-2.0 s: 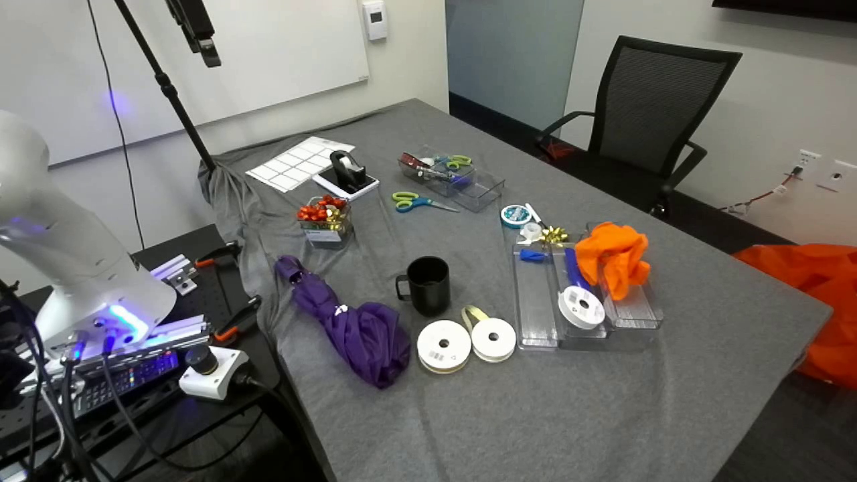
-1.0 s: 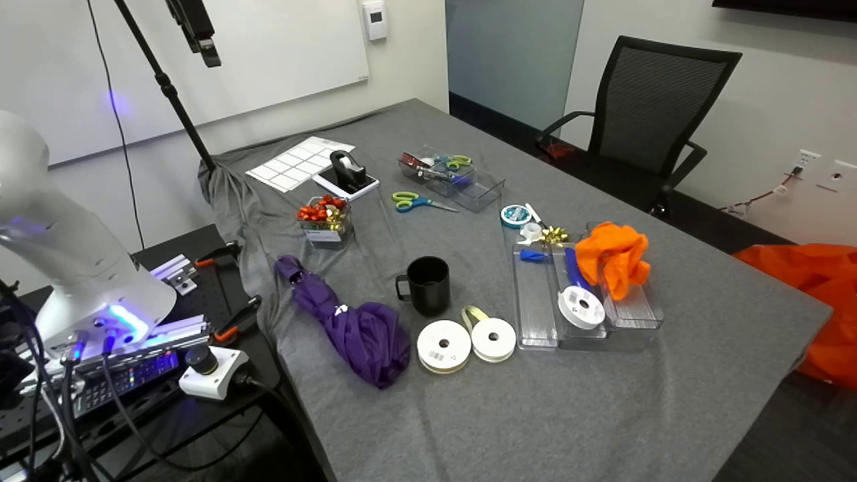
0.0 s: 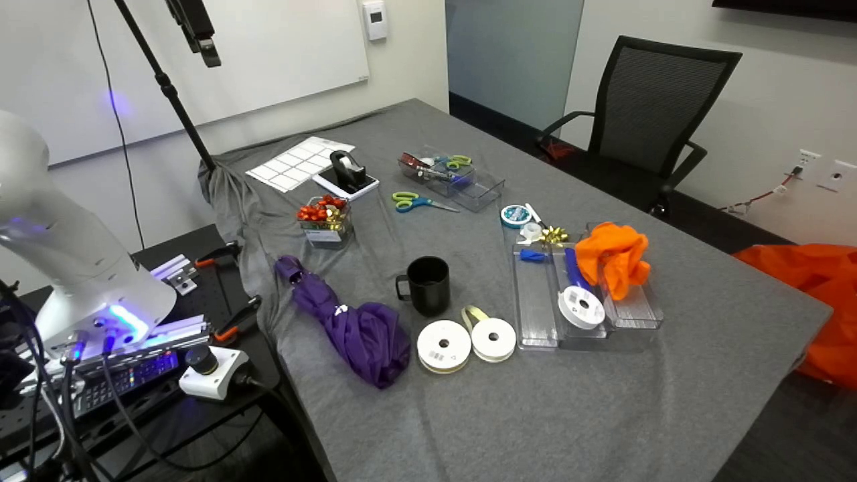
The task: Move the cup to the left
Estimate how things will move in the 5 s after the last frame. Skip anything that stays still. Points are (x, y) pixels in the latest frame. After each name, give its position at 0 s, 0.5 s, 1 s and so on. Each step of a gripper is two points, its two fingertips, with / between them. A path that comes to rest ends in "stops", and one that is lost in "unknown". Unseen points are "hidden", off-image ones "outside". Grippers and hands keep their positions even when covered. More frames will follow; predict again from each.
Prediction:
gripper: (216, 62)/(201, 50) (216, 62)/(201, 50) (216, 62)/(201, 50) (216, 62)/(201, 50) (216, 62)/(201, 50) (216, 62)/(201, 50) (218, 62)/(203, 50) (220, 64)/(205, 51) (232, 68)/(216, 52) (291, 107)/(275, 84) (339, 153)/(324, 129)

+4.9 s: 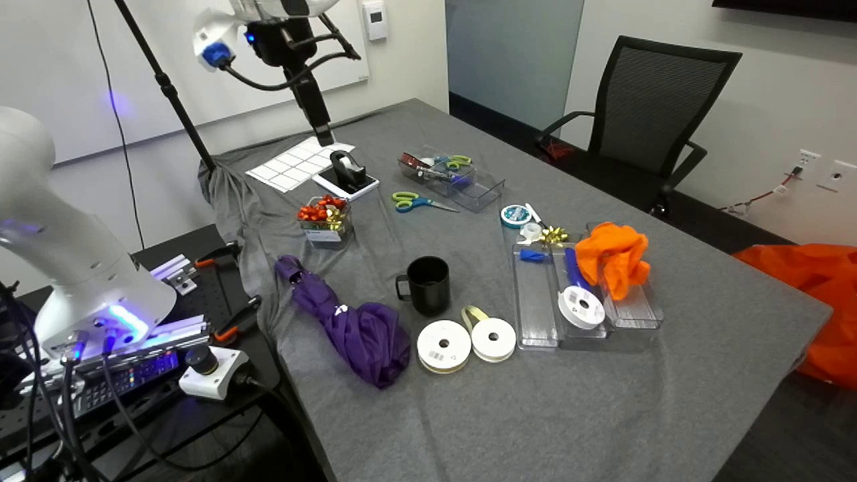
gripper: (327, 141)/(313, 117) (369, 181)/(356, 156) (380, 194)/(370, 168) (380, 207)/(376, 180) (387, 244)/(390, 216) (390, 272)/(392, 244) (396, 289)/(395, 261) (404, 299)/(399, 269) (407, 311)/(401, 281) (407, 307)/(404, 287) (410, 301)/(409, 294)

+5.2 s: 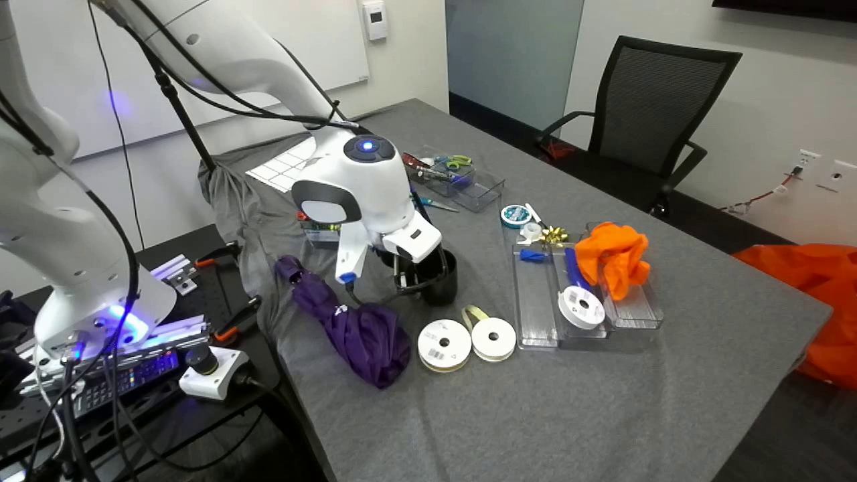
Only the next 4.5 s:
black mug: (434, 277) (436, 241) (427, 197) (421, 186) (416, 190) (402, 190) (390, 194) (384, 201) stops
gripper: (412, 296)/(412, 290) (417, 262)/(417, 256) (409, 214)/(406, 209) (404, 212)/(401, 208) (401, 215)/(398, 211) (387, 213)/(383, 210) (386, 219)/(381, 218) (381, 228)/(375, 228) (389, 228)/(372, 229) (399, 221)/(366, 226)

